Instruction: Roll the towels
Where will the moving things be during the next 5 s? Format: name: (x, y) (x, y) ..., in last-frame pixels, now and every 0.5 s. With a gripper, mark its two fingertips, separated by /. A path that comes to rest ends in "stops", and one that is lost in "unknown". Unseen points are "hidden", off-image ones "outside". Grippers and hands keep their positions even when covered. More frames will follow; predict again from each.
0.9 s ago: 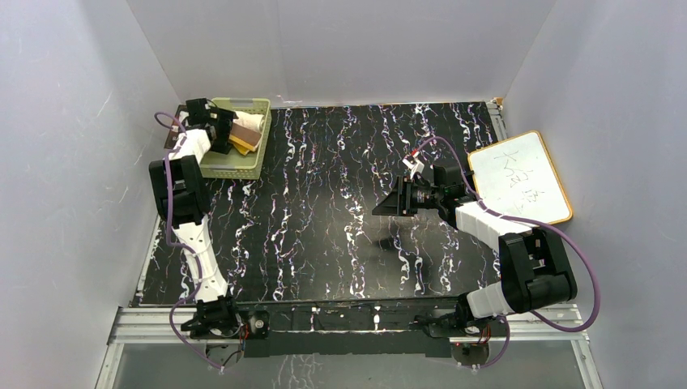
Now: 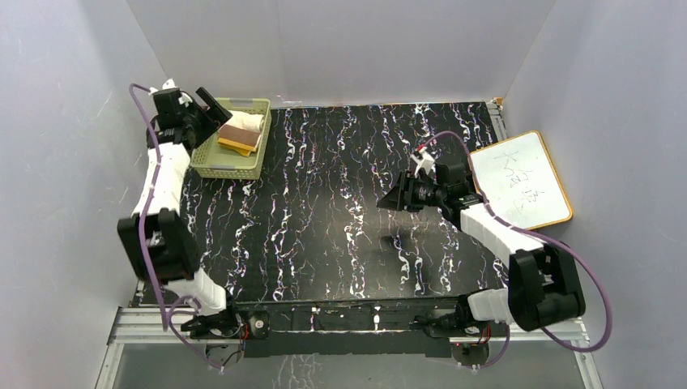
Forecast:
robot's left gripper: (212, 132)/(231, 114) (221, 143)/(250, 142) (243, 166)/(269, 166) (238, 161)/(264, 161) (230, 150)/(253, 147) (223, 149)/(224, 149) (221, 131)/(222, 130) (225, 143)/(226, 143) (221, 134)/(222, 134) (229, 153)/(230, 153) (238, 163)/(238, 163)
robot's right gripper: (378, 203)/(388, 204) (398, 148)/(424, 156) (410, 140)/(437, 150) (408, 141)/(434, 151) (407, 142)/(433, 151) (399, 149)/(425, 156) (395, 161)/(421, 165) (394, 161)/(421, 165) (392, 163)/(419, 166) stops

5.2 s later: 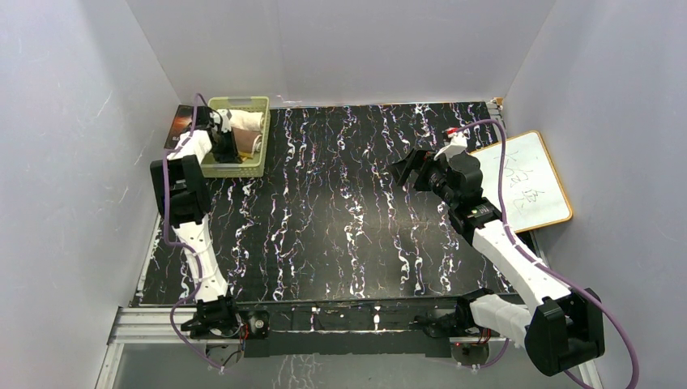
brown towel: (244, 141) (244, 134) (245, 131) (246, 134) (243, 136) (245, 136) (247, 135) (249, 129) stops
yellow towel: (237, 150) (240, 146) (242, 145) (242, 148) (242, 148) (242, 148) (244, 145) (246, 139) (247, 135) hidden (247, 135)
robot's left gripper: (242, 161)/(243, 161) (247, 154)/(248, 154) (254, 133)/(254, 133) (253, 151)/(254, 151) (236, 128)/(241, 127) (251, 151)/(252, 151) (252, 162)/(252, 161) (256, 152)/(257, 152) (258, 137)/(259, 137) (258, 135)/(260, 135) (241, 149)/(267, 144)

